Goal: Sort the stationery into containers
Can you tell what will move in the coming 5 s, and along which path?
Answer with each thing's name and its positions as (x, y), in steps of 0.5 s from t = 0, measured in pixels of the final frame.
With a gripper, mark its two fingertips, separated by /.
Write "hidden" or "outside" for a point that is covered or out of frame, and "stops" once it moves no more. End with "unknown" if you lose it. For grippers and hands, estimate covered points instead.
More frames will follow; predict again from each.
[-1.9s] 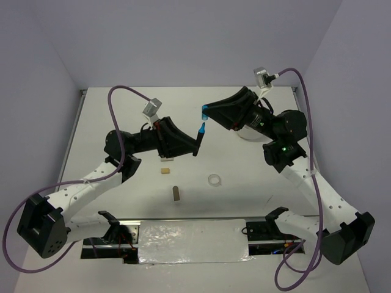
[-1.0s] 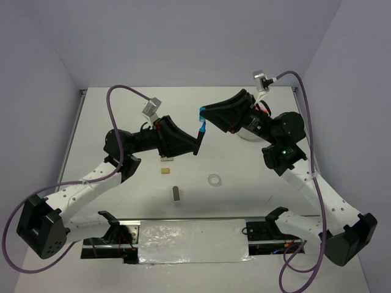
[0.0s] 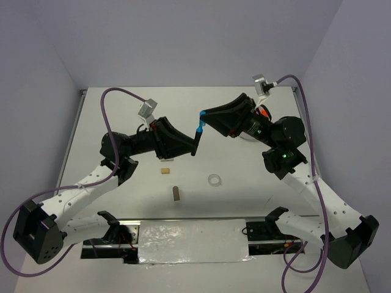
black highlighter body with blue tip: (197, 140) (197, 137) (195, 124) (193, 113) (191, 111) (189, 107) (193, 114) (195, 121) (197, 121) stops
blue highlighter cap: (202, 118) (201, 121) (197, 110) (196, 100) (194, 98) (193, 95) (195, 99) (196, 109) (198, 109) stops
robot's left gripper: (197, 143)/(195, 146) (197, 141)/(196, 144) (196, 129)/(196, 133) (190, 116)/(193, 120) (188, 114)/(192, 119) (186, 110)/(195, 119) (195, 119)/(202, 140) (201, 129)/(200, 138) (202, 131)/(202, 135) stops
robot's right gripper: (201, 114)/(201, 111) (200, 118)/(201, 115) (196, 126)/(197, 120) (194, 116)/(203, 109) (183, 108)/(192, 106) (184, 107)/(187, 105) (187, 113)/(188, 110) (189, 126)/(188, 122) (190, 126)/(190, 120) (192, 123)/(194, 105) (195, 111)/(198, 98)

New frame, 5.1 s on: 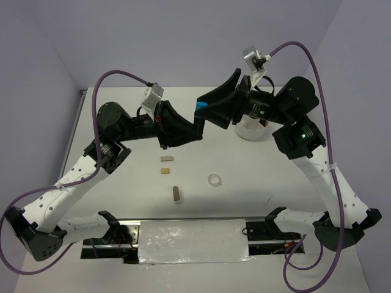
black highlighter body with blue tip: (199, 121) (200, 123) (200, 119) (200, 120) (199, 118) (197, 117) (195, 117) (195, 123) (199, 136) (220, 117) (268, 113)
blue highlighter cap: (201, 110) (200, 111) (202, 106) (203, 107) (201, 106) (200, 105) (199, 106) (198, 112) (200, 129) hidden hidden
robot's left gripper: (203, 132)/(203, 135) (203, 133)/(203, 136) (203, 126)/(202, 129) (204, 128)/(203, 131) (200, 124)/(199, 127) (198, 125)/(198, 128) (196, 121)/(196, 124) (198, 131)/(197, 134) (197, 145)/(196, 148) (197, 132)/(198, 150) (168, 128)/(184, 138)
robot's right gripper: (195, 110)/(197, 98) (195, 106)/(195, 103) (197, 102)/(197, 99) (197, 104)/(197, 101) (195, 104)/(196, 101) (193, 106)/(193, 103) (193, 104)/(194, 101) (191, 113)/(194, 108) (191, 130)/(191, 124) (198, 122)/(199, 120) (278, 106)/(281, 108)

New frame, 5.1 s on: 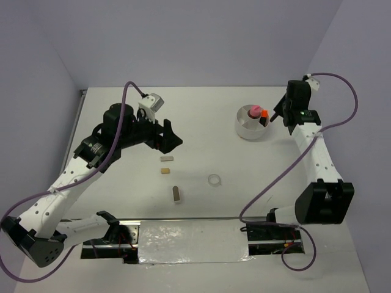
black highlighter body with blue tip: (277, 114) (267, 119) (265, 120) (265, 120) (265, 120) (265, 120) (265, 120) (265, 120) (265, 120) hidden hidden
clear tape roll: (214, 180) (214, 180) (214, 180) (214, 180) (214, 180) (214, 180) (214, 180) (214, 179) (216, 167) (230, 147) (236, 126)
robot's left gripper: (166, 130)/(182, 140) (164, 138)/(180, 147) (165, 141)/(181, 150) (159, 141)/(177, 146) (157, 149)/(177, 150) (190, 170)/(206, 173) (201, 176)/(210, 178) (209, 180)/(209, 180) (216, 163)/(216, 163) (203, 157)/(221, 158) (171, 158)/(191, 159)
robot's right gripper: (280, 107)/(283, 109) (272, 111)/(275, 113) (265, 106)/(278, 113) (259, 95)/(274, 101) (224, 153)/(234, 154) (241, 154)/(251, 157) (247, 160)/(257, 163) (235, 161)/(247, 164) (216, 165)/(225, 167) (223, 157)/(227, 158) (259, 90)/(263, 92)

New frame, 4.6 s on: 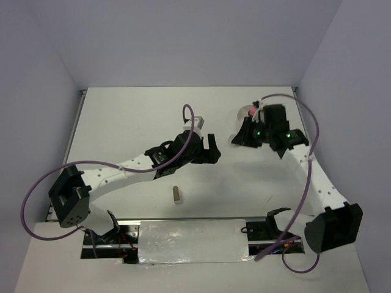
clear tape roll: (234, 141) (237, 121) (241, 101) hidden hidden hidden hidden hidden hidden hidden hidden
robot's left gripper: (200, 152)/(219, 153) (163, 162)/(183, 163) (155, 164)/(176, 165) (151, 166)/(171, 168) (150, 165)/(170, 168) (149, 165)/(169, 170) (149, 167)/(169, 171) (144, 164)/(164, 166) (151, 162)/(171, 162) (157, 156)/(175, 156) (163, 154)/(169, 154)
robot's right gripper: (232, 142)/(236, 143) (263, 83)/(266, 86) (248, 83)/(251, 86) (246, 94)/(249, 97) (247, 103)/(250, 105) (247, 106)/(250, 109) (245, 103)/(252, 108) (224, 81)/(239, 87) (219, 143)/(234, 145) (225, 145)/(241, 147) (222, 144)/(238, 146)

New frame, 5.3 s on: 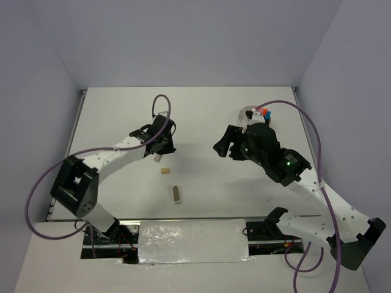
grey rectangular eraser: (159, 157) (159, 157) hidden hidden (173, 157) (186, 153) (189, 153) hidden (241, 111) (245, 114) (243, 120)
robot's left gripper: (170, 150)/(173, 149) (157, 145)/(171, 143) (151, 157)/(163, 158) (157, 156)/(160, 156) (173, 153)/(176, 154) (186, 152)/(189, 153) (189, 150)/(191, 151) (179, 144)/(195, 150) (157, 158)/(177, 159) (152, 160)/(172, 160) (154, 165)/(173, 165)
robot's right gripper: (215, 146)/(230, 148) (209, 149)/(223, 152) (209, 154)/(223, 156) (209, 153)/(224, 155) (199, 147)/(212, 152) (191, 143)/(201, 147) (188, 147)/(192, 149) (206, 126)/(207, 126) (241, 106)/(243, 106) (243, 108)/(248, 108) (237, 102)/(246, 102)

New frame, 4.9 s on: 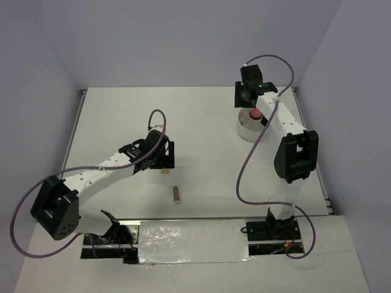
small yellow eraser: (165, 171) hidden hidden (192, 161) (191, 159) (191, 159) (185, 159) (225, 116) (242, 116) hidden hidden
robot's left gripper: (154, 163)/(172, 163) (156, 171)/(171, 172) (163, 171)/(170, 171) (187, 158)/(193, 162) (187, 157)/(193, 161) (188, 156)/(193, 161) (181, 150)/(196, 162) (171, 152)/(189, 161) (161, 163)/(179, 169) (157, 169)/(177, 173) (161, 186)/(181, 187)
robot's right gripper: (238, 106)/(247, 106) (226, 107)/(235, 107) (221, 114)/(230, 114) (189, 140)/(198, 143) (187, 155)/(195, 156) (188, 158)/(192, 158) (187, 159)/(188, 159) (223, 118)/(224, 118) (245, 114)/(246, 114) (241, 112)/(248, 112) (228, 117)/(236, 116)

